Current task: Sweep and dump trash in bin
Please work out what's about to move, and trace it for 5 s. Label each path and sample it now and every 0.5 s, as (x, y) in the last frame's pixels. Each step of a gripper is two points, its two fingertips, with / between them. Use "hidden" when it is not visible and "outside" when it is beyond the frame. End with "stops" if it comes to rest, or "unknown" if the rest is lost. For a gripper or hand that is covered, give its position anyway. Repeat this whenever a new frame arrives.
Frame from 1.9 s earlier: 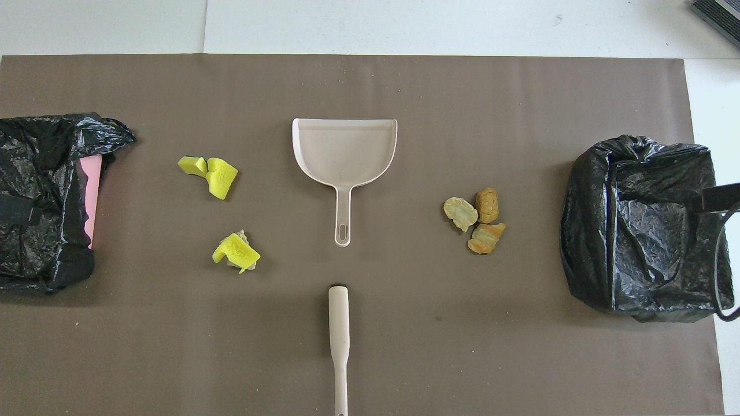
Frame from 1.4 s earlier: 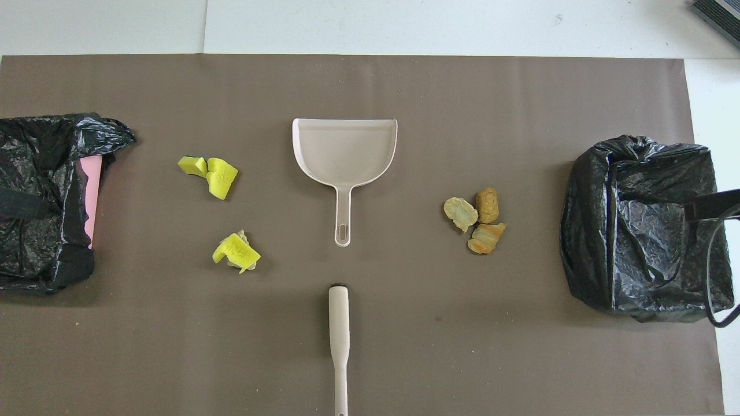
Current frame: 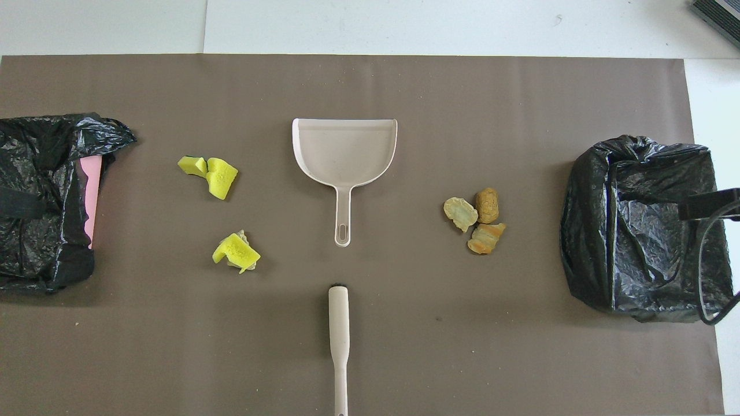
beige dustpan: (345, 162) (345, 162) (345, 162) (345, 162) (345, 162) (345, 162) (345, 162) (349, 155) (364, 141) (376, 173) (364, 229)
beige hand brush: (339, 350) (339, 350) (339, 350) (339, 350) (339, 350) (339, 350) (339, 350) (328, 342) (273, 313) (182, 288) (169, 300)
robot's left gripper: (35, 210)/outside (33, 212)/outside (112, 257)/(48, 248) (279, 332)/(226, 324) (351, 383)/(305, 380) (362, 398)/(319, 397) (351, 400)/(325, 400) (344, 397)/(332, 397) (292, 348)/(279, 349) (193, 324)/(178, 329) (178, 340)/(164, 345)
robot's right gripper: outside/(684, 211) outside/(683, 211) (639, 193)/(577, 189) (493, 182)/(443, 176) (421, 180)/(376, 172) (365, 194)/(322, 190) (368, 206)/(327, 206) (356, 211)/(342, 212) (401, 179)/(387, 184) (435, 201)/(427, 214) (424, 242)/(420, 257)

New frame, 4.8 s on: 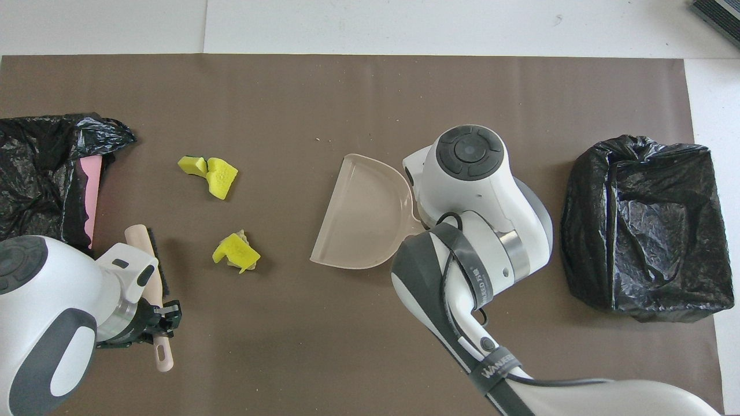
beige dustpan: (372, 217) (352, 247) (353, 252) stops
beige hand brush: (151, 296) (198, 306) (284, 303) (308, 294) (249, 253) (189, 209) (162, 187) (182, 194) (248, 227) (305, 261) (286, 263)
two-lobed yellow sponge scrap: (210, 174) (210, 174) (210, 174) (210, 174) (210, 174) (210, 174) (210, 174) (237, 182) (297, 201) (346, 225) (350, 227)
yellow sponge chunk: (236, 251) (236, 251) (320, 245) (350, 253) (352, 254) (353, 255) (353, 255) (353, 255) (353, 255) (363, 271) (367, 276)
striped bread piece: (240, 251) (240, 251) (303, 252) (329, 249) (331, 250) (332, 251) (332, 251) (332, 251) (332, 251) (345, 260) (348, 263)
robot's left gripper: (168, 331)/(155, 336) (213, 341)/(200, 345) (297, 339)/(285, 340) (317, 335)/(305, 336) (246, 294)/(233, 294) (180, 230)/(166, 231) (131, 212)/(118, 211) (170, 227)/(158, 224) (237, 263)/(226, 258) (288, 300)/(278, 294) (286, 304)/(274, 300)
robot's right gripper: (437, 226)/(433, 240) (415, 252)/(411, 267) (413, 259)/(409, 273) stops

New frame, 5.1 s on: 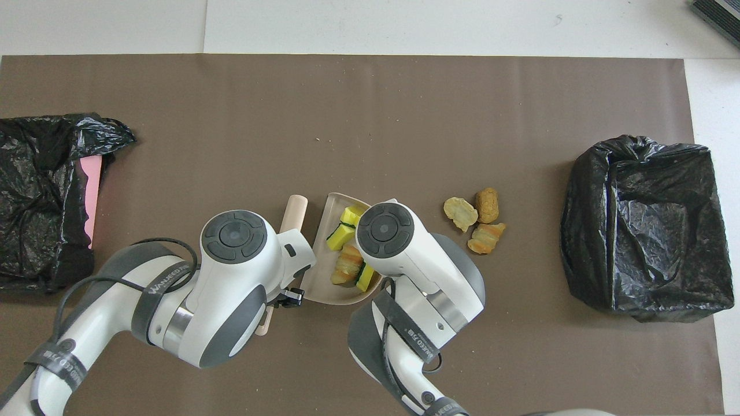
beige dustpan: (353, 253) (355, 250) (452, 221) (617, 202) (732, 232) (734, 241) (724, 237) (732, 232) (728, 232) (637, 205) (505, 166)
beige hand brush: (280, 262) (261, 266) (288, 290) (336, 339) (344, 355) stops
two-lobed yellow sponge scrap: (349, 226) (350, 223) (453, 191) (613, 169) (721, 199) (698, 212) (666, 213) (667, 222) (668, 229) hidden hidden
yellow sponge chunk: (367, 276) (368, 272) (466, 247) (627, 234) (739, 266) (733, 264) (651, 270) (645, 277) (653, 280) stops
striped bread piece: (348, 263) (349, 260) (440, 234) (595, 216) (715, 245) (706, 258) (645, 267) (643, 267) (645, 266) hidden hidden
robot's left gripper: (278, 301)/(265, 299) (266, 304)/(253, 304) (297, 320)/(284, 321) (344, 389)/(331, 389) (354, 405)/(341, 406) (358, 399)/(334, 402) (339, 336)/(294, 338) (253, 231)/(202, 230) (128, 196)/(60, 188) (58, 194)/outside (11, 187)/outside
robot's right gripper: (416, 264)/(411, 278) (419, 261)/(414, 275) (512, 241)/(505, 257) (710, 235)/(702, 252) outside outside outside outside outside outside/(739, 258) (526, 226)/(509, 233)

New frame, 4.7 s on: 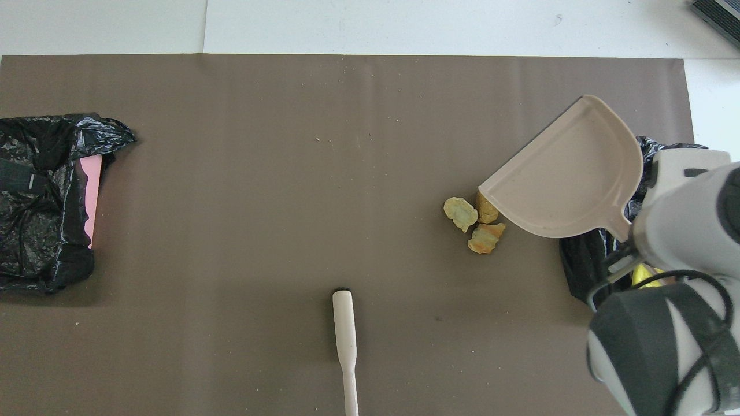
beige dustpan: (573, 178) (445, 155) (357, 142) (329, 144) (326, 152) stops
beige hand brush: (347, 352) (347, 352) (347, 352) (347, 352) (347, 352) (347, 352) (347, 352) (347, 352) (347, 352) (348, 351) (367, 340)
robot's left gripper: (36, 186)/outside (8, 192)/outside (20, 208)/outside (20, 209)/outside (21, 217)/outside (23, 214)/outside (79, 201)/(7, 202) (237, 186)/(183, 183) (333, 198)/(289, 195) (347, 205)/(308, 203) (328, 198)/(314, 198)
robot's right gripper: (645, 237)/(628, 249) (455, 219)/(438, 222) (354, 202)/(339, 201) (332, 204)/(318, 203) (334, 215)/(317, 214) (366, 235)/(319, 234) (377, 337)/(329, 340) (383, 405)/(336, 412) (377, 404)/(335, 410) (361, 404)/(349, 405) (374, 390)/(361, 391)

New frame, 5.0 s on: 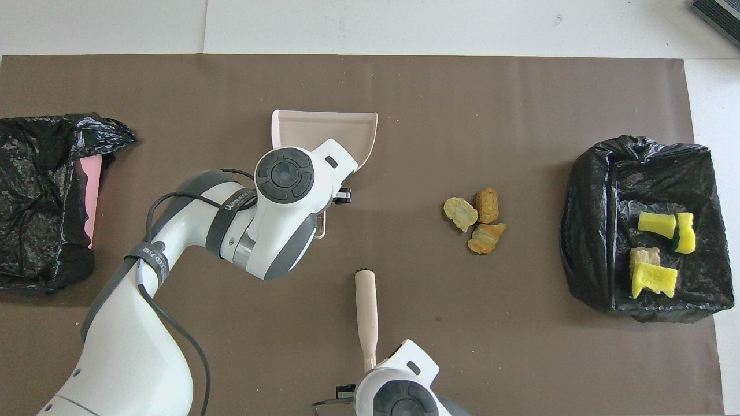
beige dustpan: (324, 154) (320, 164) (328, 204) (338, 223) (340, 228) (340, 229) (337, 227) (332, 230) (327, 243) (326, 259) (322, 260)
beige hand brush: (369, 339) (477, 289) (540, 259) (513, 255) (444, 274) (405, 284) (439, 291) (454, 303) (424, 309) (377, 310) (373, 321)
pale pastry piece: (460, 213) (460, 213) (460, 213) (446, 215) (382, 230) (346, 237) (340, 236) (333, 239) (327, 251) hidden (302, 254)
brown nugget: (487, 205) (487, 205) (487, 205) (469, 210) (411, 227) (374, 237) (365, 237) (358, 242) (351, 257) (342, 250) (334, 228)
golden croissant piece: (486, 238) (486, 238) (486, 238) (478, 247) (423, 271) (393, 283) (392, 283) (392, 283) (389, 283) (359, 284) (330, 281)
robot's left gripper: (328, 198)/(314, 198) (302, 212)/(289, 206) (284, 233)/(278, 221) (285, 251)/(281, 237) (284, 252)/(280, 238) (283, 251)/(280, 238) (282, 251)/(278, 237) (271, 246)/(268, 232) (260, 249)/(260, 235) (263, 273)/(262, 259) (261, 276)/(260, 262)
robot's right gripper: (376, 388)/(363, 389) (483, 336)/(470, 336) (569, 297)/(555, 299) (541, 285)/(529, 288) (450, 316)/(438, 319) (404, 329)/(393, 331) (465, 328)/(453, 329) (463, 353)/(450, 352) (432, 352)/(420, 351) (369, 355)/(357, 353) (378, 364)/(365, 364)

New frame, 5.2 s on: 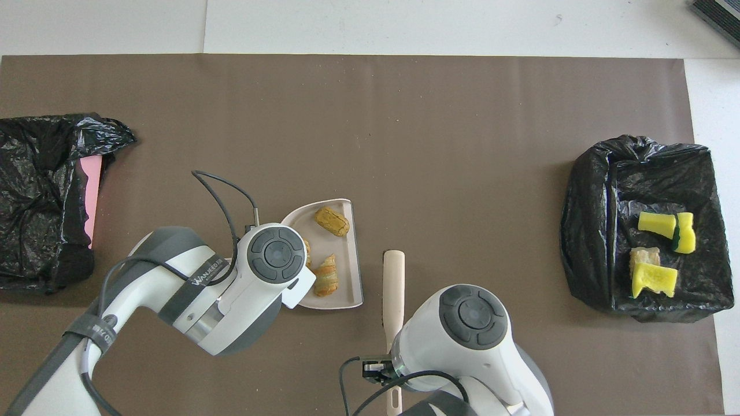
beige dustpan: (317, 255) (237, 225) (131, 217) (13, 219) hidden hidden hidden hidden hidden (43, 192) (140, 181)
beige hand brush: (393, 329) (383, 350) (376, 355) (369, 354) (373, 354) (380, 354) stops
pale pastry piece: (302, 254) (224, 227) (122, 222) (9, 228) hidden hidden hidden (31, 226) (21, 230) hidden (20, 235)
brown nugget: (332, 221) (256, 186) hidden hidden hidden hidden (1, 205) hidden hidden hidden hidden
golden croissant piece: (326, 276) (256, 247) (149, 239) (27, 241) hidden hidden hidden (17, 270) (33, 260) stops
robot's left gripper: (252, 270)/(251, 256) (186, 243)/(183, 227) (41, 249)/(34, 233) outside outside outside outside outside outside outside (65, 199)/(63, 182)
robot's right gripper: (400, 379)/(386, 378) outside (383, 408)/(371, 408) (377, 408)/(364, 408) (389, 411)/(376, 411) (394, 405)/(377, 406) (411, 348)/(365, 347) (492, 254)/(445, 248) (612, 216)/(559, 208) outside/(695, 205) outside/(721, 212)

